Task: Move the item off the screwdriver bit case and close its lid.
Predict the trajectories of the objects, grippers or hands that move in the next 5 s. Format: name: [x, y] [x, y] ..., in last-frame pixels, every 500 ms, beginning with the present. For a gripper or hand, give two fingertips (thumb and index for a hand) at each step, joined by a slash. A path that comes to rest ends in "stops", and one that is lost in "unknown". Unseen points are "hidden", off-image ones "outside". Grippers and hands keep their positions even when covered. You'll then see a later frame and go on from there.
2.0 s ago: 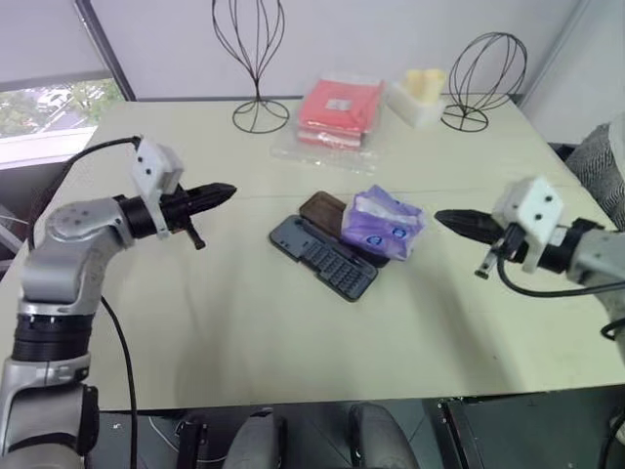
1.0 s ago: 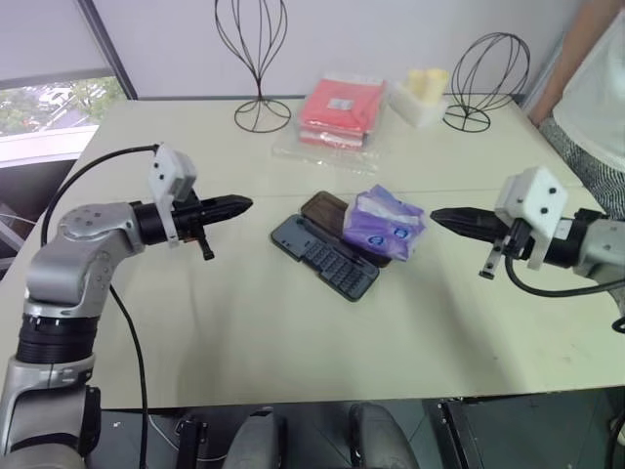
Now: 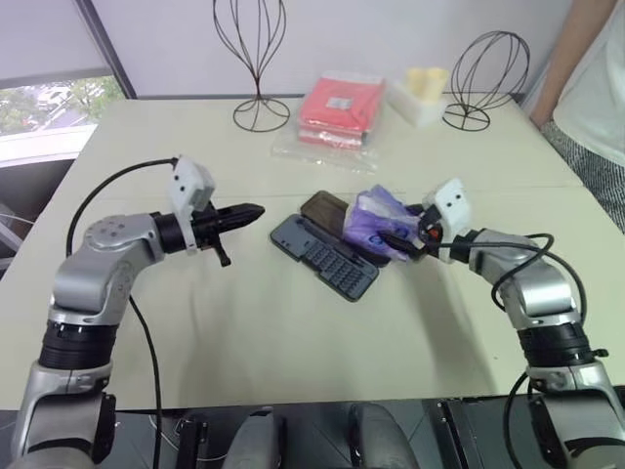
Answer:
purple tissue pack: [383, 224] [384, 228] [457, 173] [580, 221] [574, 253] stops
dark screwdriver bit case with translucent lid: [337, 245] [337, 245] [337, 245] [337, 245] [337, 245] [337, 245] [336, 248] [333, 254] [331, 257] [332, 261] [342, 278]
left gripper: [265, 208]/[265, 211] [264, 207]/[264, 210] [266, 203]/[266, 206] [271, 197]/[271, 200] [270, 202]/[270, 205] [271, 204]/[271, 207] stops
right gripper: [377, 234]/[394, 206] [392, 228]/[399, 220] [459, 190]/[466, 184] [566, 217]/[574, 216] [553, 241]/[600, 243] [439, 228]/[491, 227] [381, 238]/[412, 236] [378, 247]/[385, 246] [375, 245]/[386, 245] [372, 242]/[390, 242] [374, 247]/[379, 246]
human hand: [537, 125]/[535, 131] [536, 125]/[534, 131] [539, 127]/[537, 133] outside outside [543, 92]/[553, 97] [552, 97]/[560, 102] [555, 96]/[562, 101] [566, 96]/[573, 102] [571, 95]/[578, 103] [575, 94]/[583, 101]

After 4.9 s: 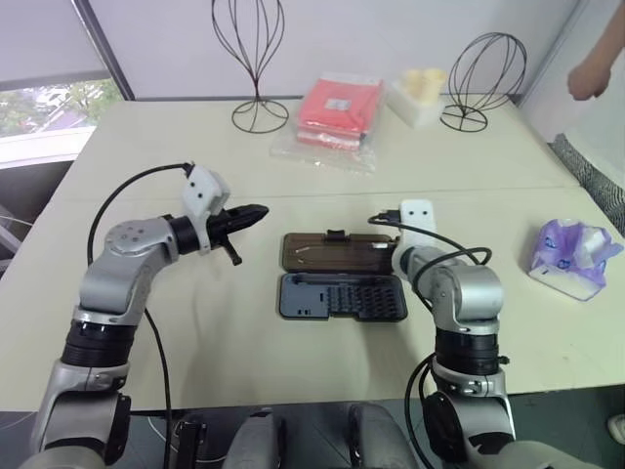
dark screwdriver bit case with translucent lid: [342, 277] [345, 283] [348, 309] [353, 317] [355, 320] [355, 320] [355, 320] [355, 320] [354, 318] [352, 317] [347, 313]
left gripper: [269, 208]/[269, 211] [268, 207]/[268, 210] [267, 208]/[267, 211] [265, 209]/[265, 212] [265, 211]/[265, 214] [279, 274]/[279, 277] [303, 333]/[303, 336] [311, 344]/[310, 347] [311, 343]/[311, 346] [309, 341]/[308, 344] [301, 331]/[301, 334]
right gripper: [374, 245]/[379, 245] [375, 252]/[380, 251] [377, 271]/[382, 269] [386, 282]/[391, 280] [395, 277]/[432, 274] [379, 237]/[427, 219] [367, 248]/[402, 221] [357, 267]/[375, 232] [352, 269]/[366, 244] [355, 268]/[362, 256] [357, 265]/[358, 261]
human hand: [571, 92]/[580, 99] [592, 102]/[596, 109] outside outside outside outside outside outside outside outside outside

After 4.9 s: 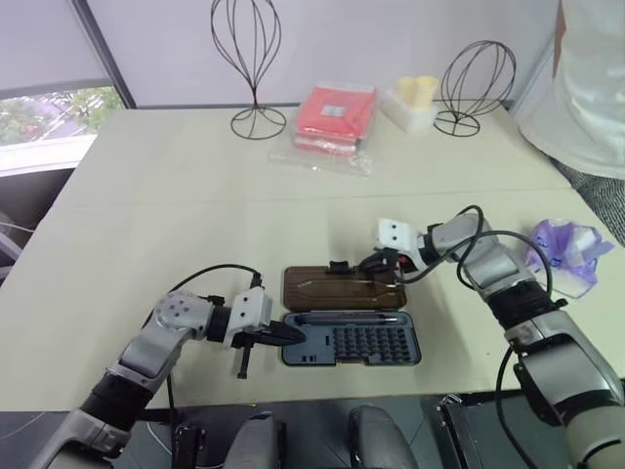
dark screwdriver bit case with translucent lid: [349, 316] [342, 300] [337, 292] [333, 288] [332, 287] [333, 288] [332, 302] [333, 311] stops
left gripper: [306, 337]/[305, 340] [285, 307]/[284, 310] [277, 277]/[277, 280] [279, 247]/[279, 250] [294, 246]/[294, 249] [301, 245]/[301, 248] [305, 272]/[304, 275] [300, 304]/[299, 307] [307, 276]/[306, 279] [322, 267]/[321, 270] [338, 280]/[336, 283]
right gripper: [357, 268]/[359, 264] [354, 254]/[355, 251] [353, 246]/[353, 242] [353, 241]/[353, 237] [352, 252]/[357, 225] [373, 228]/[395, 182] [399, 210]/[432, 163] [389, 240]/[416, 204] [352, 294]/[362, 279] [327, 332]/[328, 328] [324, 338]/[325, 334]

